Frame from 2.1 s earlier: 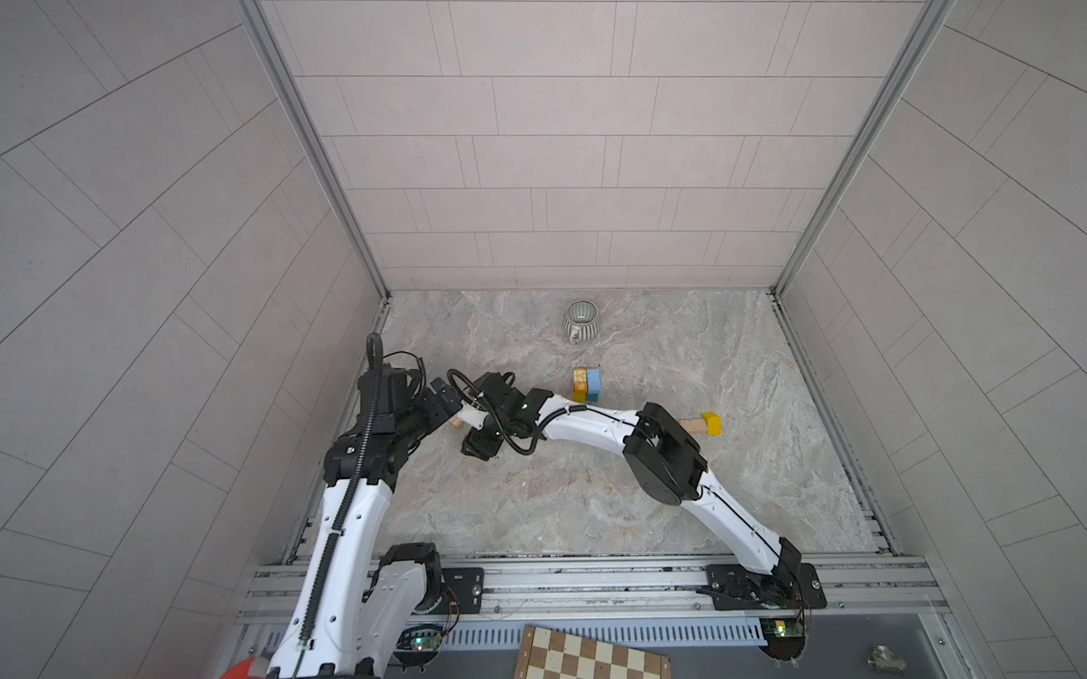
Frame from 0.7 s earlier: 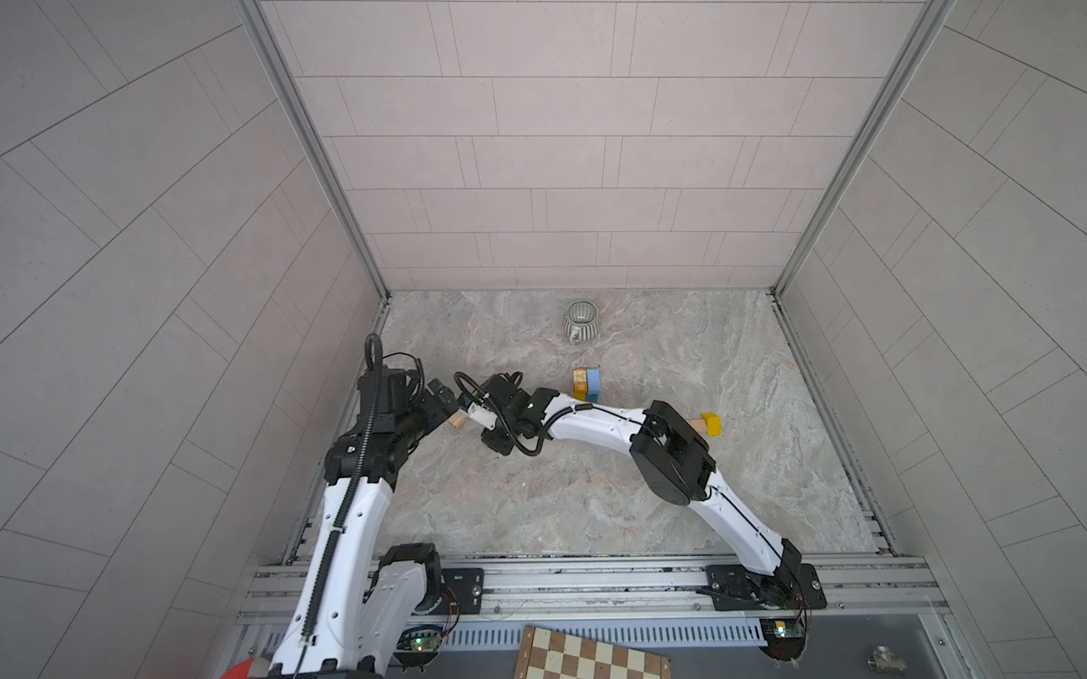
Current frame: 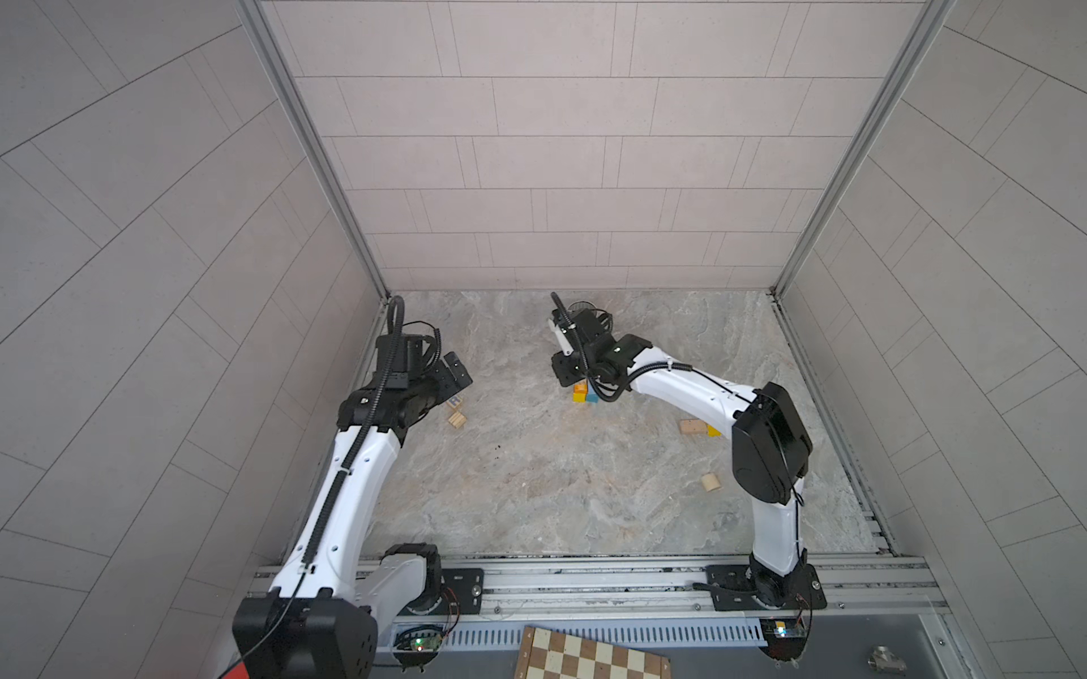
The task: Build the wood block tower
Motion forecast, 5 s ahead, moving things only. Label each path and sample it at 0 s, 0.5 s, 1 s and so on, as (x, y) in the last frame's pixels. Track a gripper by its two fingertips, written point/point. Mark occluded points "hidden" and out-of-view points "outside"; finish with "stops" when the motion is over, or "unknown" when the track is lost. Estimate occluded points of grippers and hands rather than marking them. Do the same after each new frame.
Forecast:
left gripper: (459, 360)/(470, 382) (472, 352)/(483, 375) (481, 347)/(491, 371) (479, 348)/(489, 373) (479, 348)/(489, 373) (479, 348)/(489, 373) (479, 348)/(489, 373) (478, 348)/(488, 373) (475, 349)/(484, 374) (472, 354)/(481, 378) (464, 372)/(479, 383)
right gripper: (555, 365)/(562, 384) (581, 358)/(584, 376) (601, 355)/(601, 372) (597, 362)/(599, 378) (592, 366)/(596, 381) (590, 368)/(594, 384) (589, 369)/(592, 385) (587, 367)/(590, 386) (595, 360)/(600, 384) (623, 350)/(627, 377) (643, 351)/(645, 379)

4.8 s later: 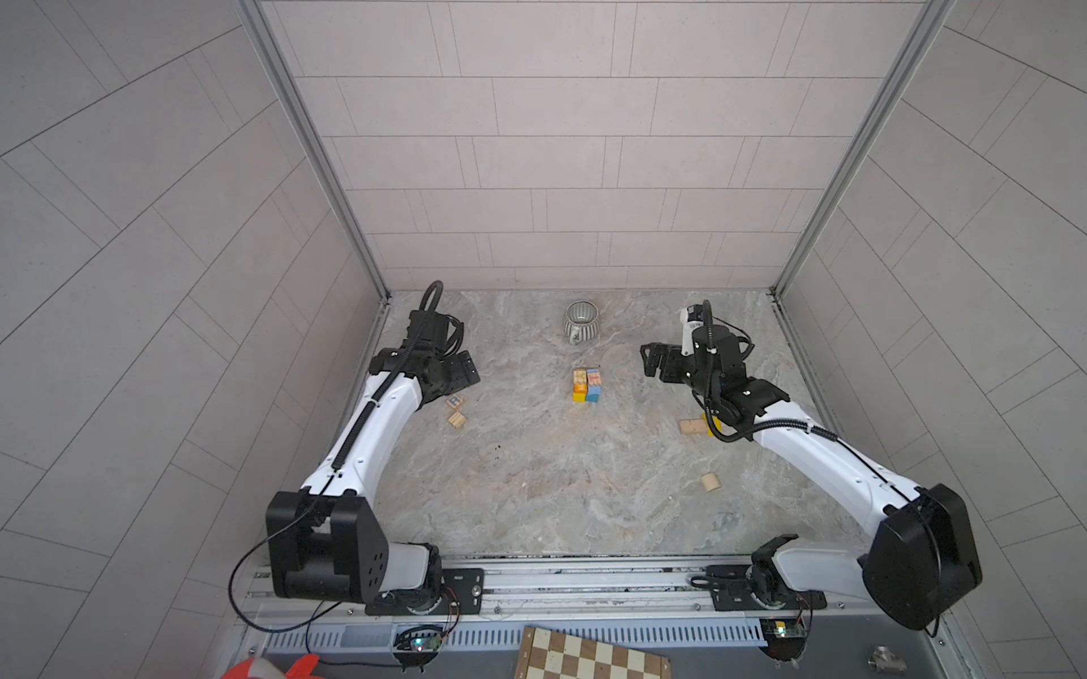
plain wooden cube: (457, 419) (457, 419) (457, 419) (457, 419) (458, 419) (459, 418) (470, 401) hidden hidden hidden hidden
left gripper: (470, 358)/(479, 382) (455, 394)/(479, 384) (448, 411)/(478, 395) (440, 428)/(477, 406) (445, 427)/(476, 408) (449, 425)/(472, 411) (460, 406)/(481, 396) (516, 375)/(537, 372) (552, 375)/(572, 373) (565, 375)/(586, 375) (570, 375)/(590, 375)

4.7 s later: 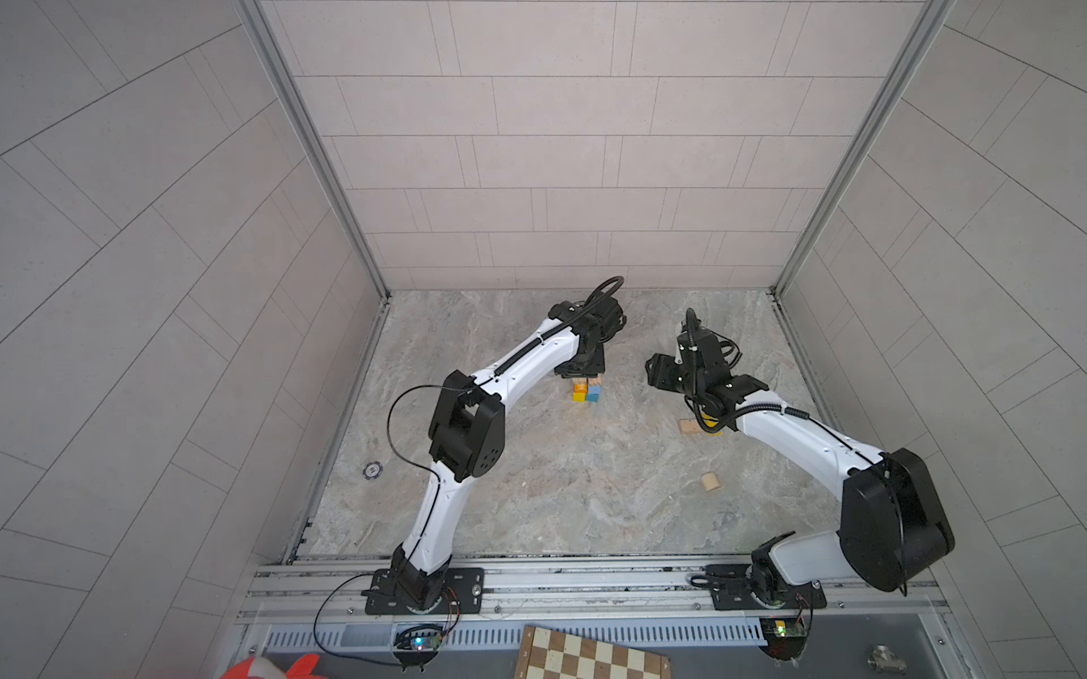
left gripper: (571, 375)/(591, 375) (570, 374)/(590, 374) (569, 374)/(590, 374) (566, 374)/(594, 374) (559, 368)/(598, 368) (538, 351)/(567, 363) (506, 337)/(515, 364) (484, 343)/(493, 368) (481, 345)/(494, 365) (486, 344)/(505, 359) (483, 345)/(504, 361)
right gripper: (647, 358)/(649, 385) (647, 358)/(649, 385) (647, 358)/(649, 385) (646, 358)/(649, 385) (643, 357)/(645, 383) (610, 363)/(615, 388) (544, 379)/(555, 403) (485, 391)/(498, 413) (451, 399)/(466, 420) stops

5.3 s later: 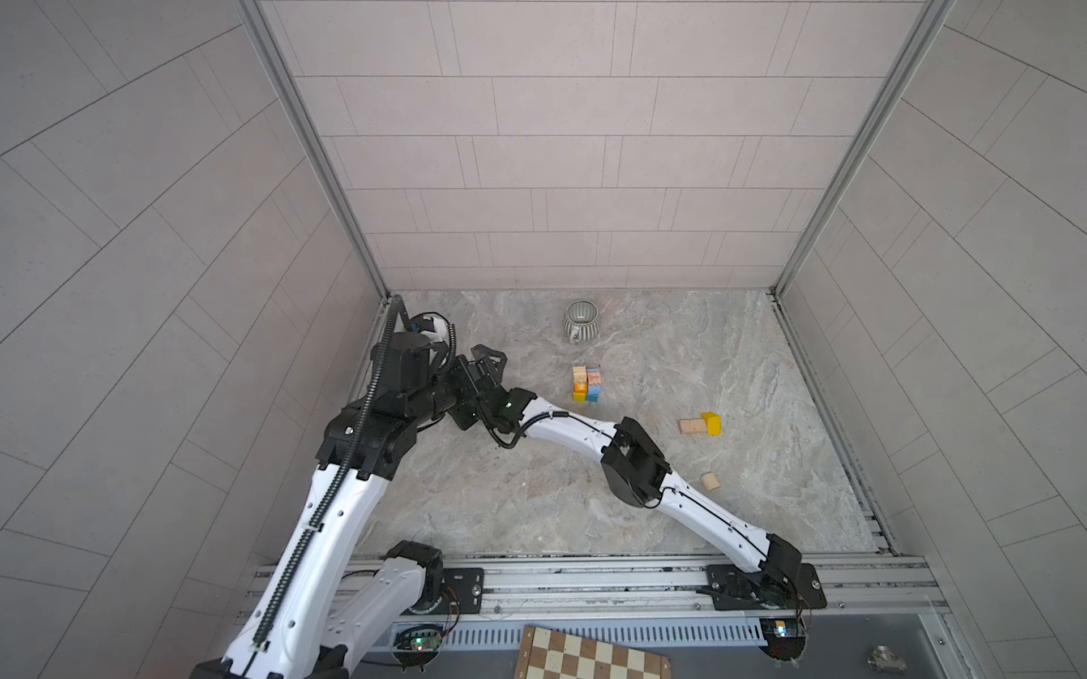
left gripper: (481, 346)/(503, 362) (479, 346)/(501, 360) (472, 339)/(494, 353) (472, 328)/(486, 353) (501, 343)/(513, 372) (511, 350)/(521, 380) stops
right gripper: (450, 411)/(462, 428) (455, 412)/(467, 429) (472, 419)/(486, 436) (510, 406)/(521, 426) (586, 370)/(593, 392) (604, 373)/(610, 394) (601, 371)/(606, 389) (597, 369)/(602, 386) (593, 368)/(598, 385) stops

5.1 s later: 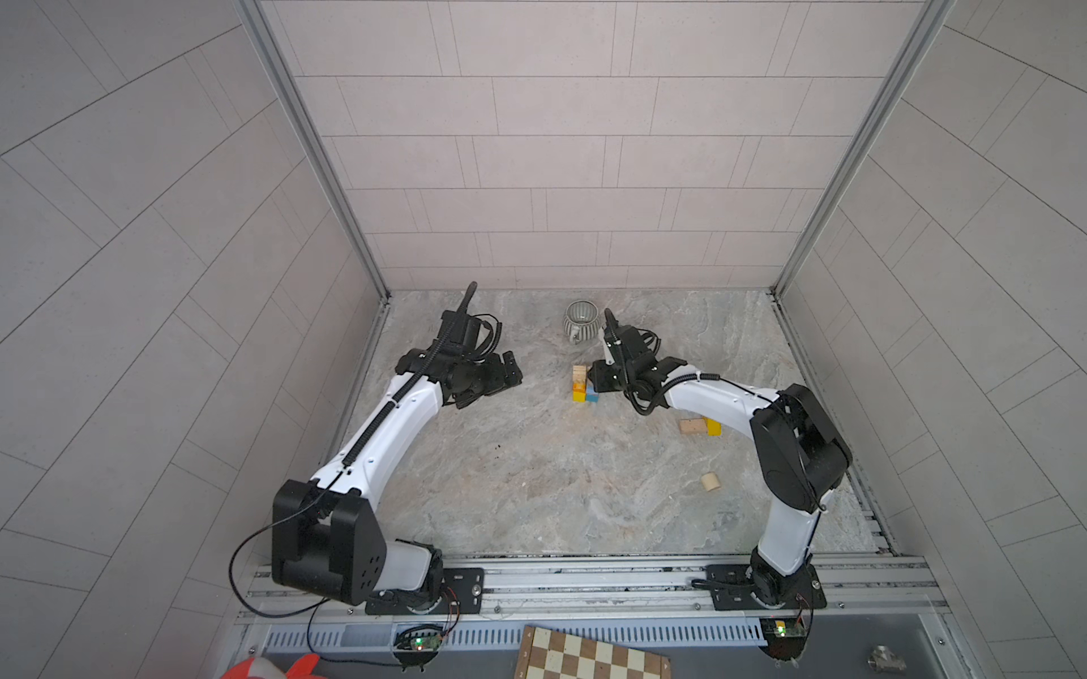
left gripper: (511, 353)/(521, 382) (510, 353)/(520, 382) (509, 353)/(519, 381) (508, 351)/(518, 380) (521, 362)/(529, 392) (535, 374)/(541, 404) (549, 386)/(553, 417) stops
right gripper: (589, 367)/(593, 384) (589, 367)/(593, 384) (589, 366)/(593, 385) (588, 365)/(593, 389) (620, 375)/(622, 399) (654, 386)/(654, 409) (689, 396)/(686, 420) (688, 410)/(684, 432) (680, 402)/(675, 424) (669, 397)/(667, 419) (663, 403)/(665, 425)

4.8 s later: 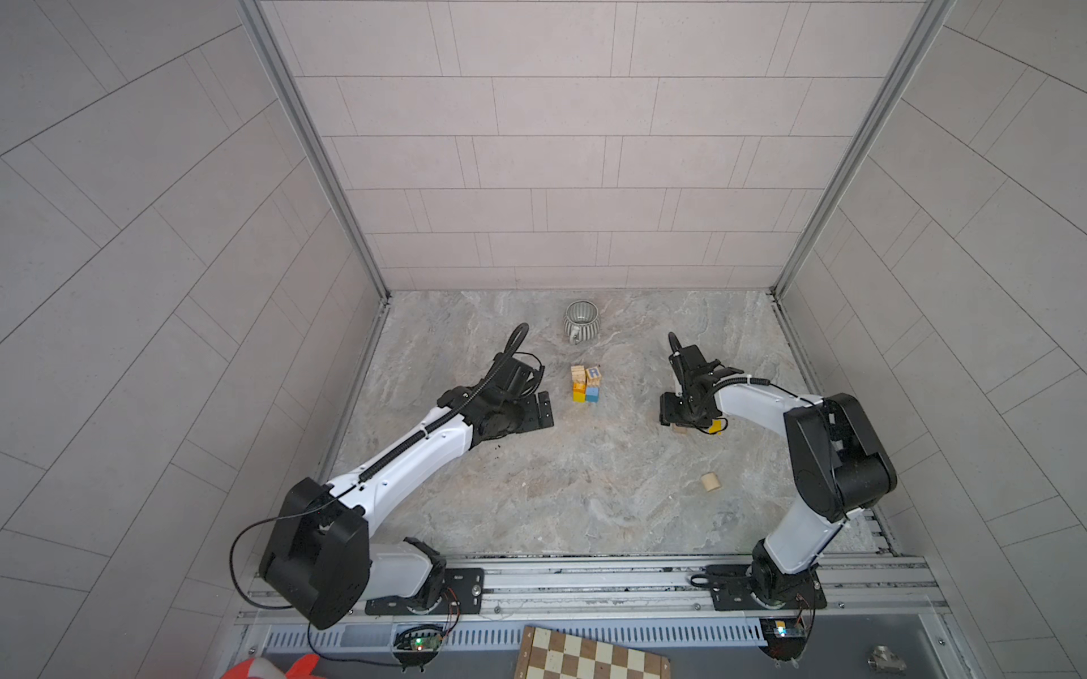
rectangular wooden block: (683, 424) hidden hidden hidden (635, 436) (635, 436) (635, 436) hidden hidden hidden hidden
left gripper: (547, 394)/(552, 424) (549, 394)/(552, 424) (543, 392)/(549, 424) (540, 390)/(547, 423) (560, 386)/(560, 420) (588, 440)/(607, 430) (608, 457)/(639, 448) (616, 456)/(644, 451) (621, 454)/(645, 450) stops
right gripper: (662, 402)/(664, 424) (664, 406)/(668, 426) (615, 431)/(625, 453) (617, 435)/(628, 460) (643, 426)/(651, 453) (687, 409)/(694, 437) (710, 406)/(722, 430) stops

